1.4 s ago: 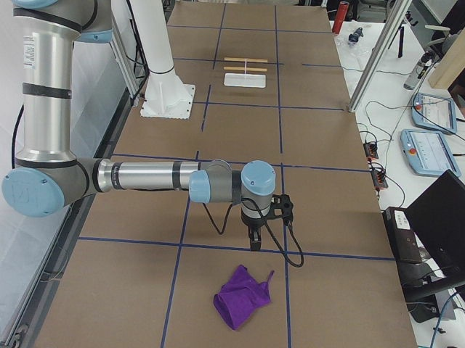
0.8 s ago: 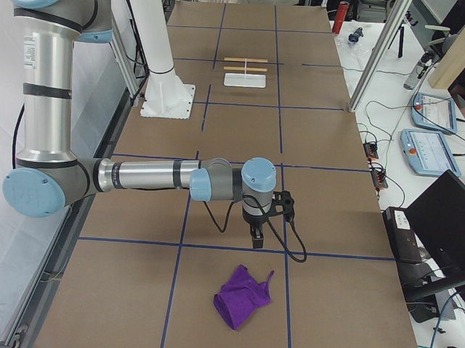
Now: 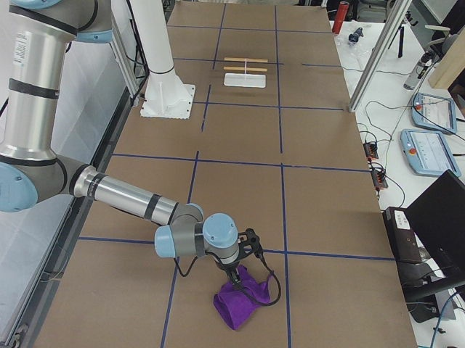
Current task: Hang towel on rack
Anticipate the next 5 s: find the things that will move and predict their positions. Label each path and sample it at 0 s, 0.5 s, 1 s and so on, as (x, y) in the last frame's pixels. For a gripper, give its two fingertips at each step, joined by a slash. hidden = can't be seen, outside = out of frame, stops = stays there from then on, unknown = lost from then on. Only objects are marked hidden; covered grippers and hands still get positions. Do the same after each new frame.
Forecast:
purple towel: (242, 297) (242, 298) (242, 298) (242, 299) (262, 263) (286, 223) (288, 174) (288, 125) (282, 106) (274, 95) (265, 83)
right gripper: (239, 289)/(235, 283) (240, 294)/(236, 289) (241, 299)/(237, 295) (242, 303)/(239, 301) (266, 263)/(263, 261) (293, 217)/(290, 216) (293, 165)/(290, 164) (291, 112)/(289, 112) (283, 93)/(280, 93) (273, 82)/(271, 82) (264, 70)/(262, 71)
left gripper: outside outside outside outside outside outside outside (281, 15)/(285, 16) (275, 31)/(282, 33) (271, 46)/(279, 47) (266, 61)/(277, 62)

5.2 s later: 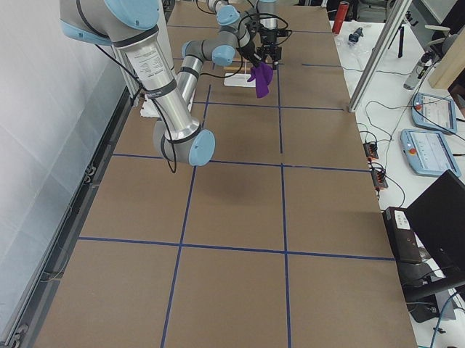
purple towel: (262, 78) (263, 81) (263, 85) (258, 84) (251, 82) (252, 77) (252, 73) stops
right gripper: (259, 65)/(257, 66) (260, 68)/(257, 69) (260, 70)/(256, 72) (263, 83)/(260, 84) (268, 98)/(265, 100) (273, 107)/(270, 109) (278, 116)/(275, 117) (280, 140)/(276, 142) (278, 181)/(272, 183) (275, 215)/(268, 217) (268, 228)/(264, 228)
left gripper: (264, 67)/(275, 69) (264, 65)/(272, 66) (264, 63)/(268, 64) (258, 60)/(261, 61) (251, 58)/(254, 58) (252, 53)/(254, 54) (253, 48)/(254, 50) (254, 46)/(254, 49) outside outside outside

